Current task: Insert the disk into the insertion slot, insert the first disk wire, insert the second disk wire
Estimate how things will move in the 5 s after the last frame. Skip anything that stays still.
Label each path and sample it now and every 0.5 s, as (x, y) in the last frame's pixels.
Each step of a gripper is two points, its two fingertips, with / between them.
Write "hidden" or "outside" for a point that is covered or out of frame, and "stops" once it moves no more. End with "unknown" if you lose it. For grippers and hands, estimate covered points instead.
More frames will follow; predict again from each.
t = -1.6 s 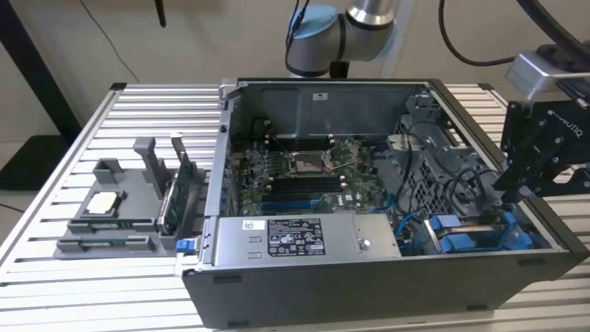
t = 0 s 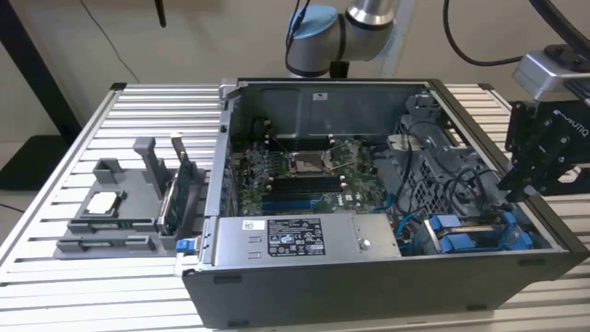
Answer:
gripper: (507, 188)/(515, 199) (506, 187)/(514, 198) (504, 184)/(511, 195) (501, 181)/(509, 191) (501, 178)/(508, 189) (500, 177)/(508, 187) (503, 172)/(511, 182) stops

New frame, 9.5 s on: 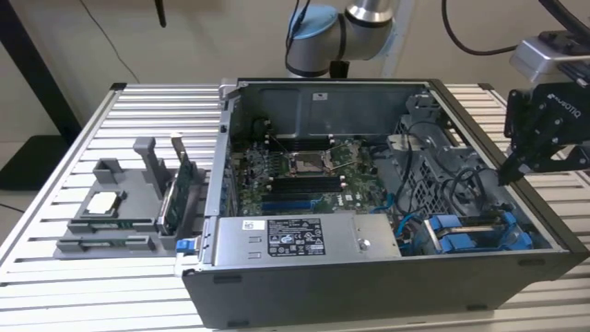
black disk cable: (475, 174) (470, 173) (466, 171) (461, 170) (456, 170) (454, 172) (456, 176) (458, 178) stops
gripper: (507, 175)/(510, 178) (503, 171)/(506, 174) (494, 169)/(496, 172) (487, 167)/(489, 171) (476, 168)/(479, 171) (476, 173)/(478, 177) (478, 180)/(480, 183) (480, 185)/(482, 189) (482, 189)/(485, 193) (486, 194)/(490, 199) (486, 196)/(493, 205)

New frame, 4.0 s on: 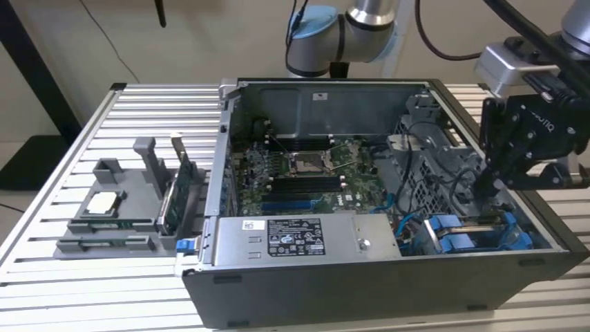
gripper: (482, 189)/(485, 193) (486, 194)/(490, 199) (486, 196)/(493, 205) (485, 196)/(492, 205) (482, 191)/(488, 200) (482, 192)/(485, 196) (482, 193)/(484, 197) (479, 198)/(481, 202) (478, 203)/(480, 207) (476, 208)/(479, 211) (474, 210)/(476, 213)

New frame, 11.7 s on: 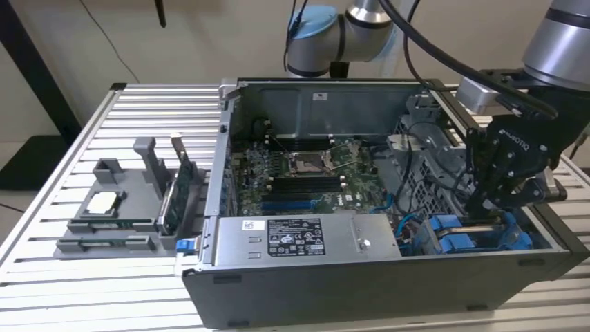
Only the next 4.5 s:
gripper: (474, 213)/(477, 216) (473, 211)/(476, 215) (474, 211)/(477, 214) (474, 211)/(477, 215) (473, 212)/(476, 215) (471, 215)/(474, 218) (471, 210)/(477, 218) (475, 204)/(482, 212) (480, 198)/(487, 205) (481, 195)/(488, 203)

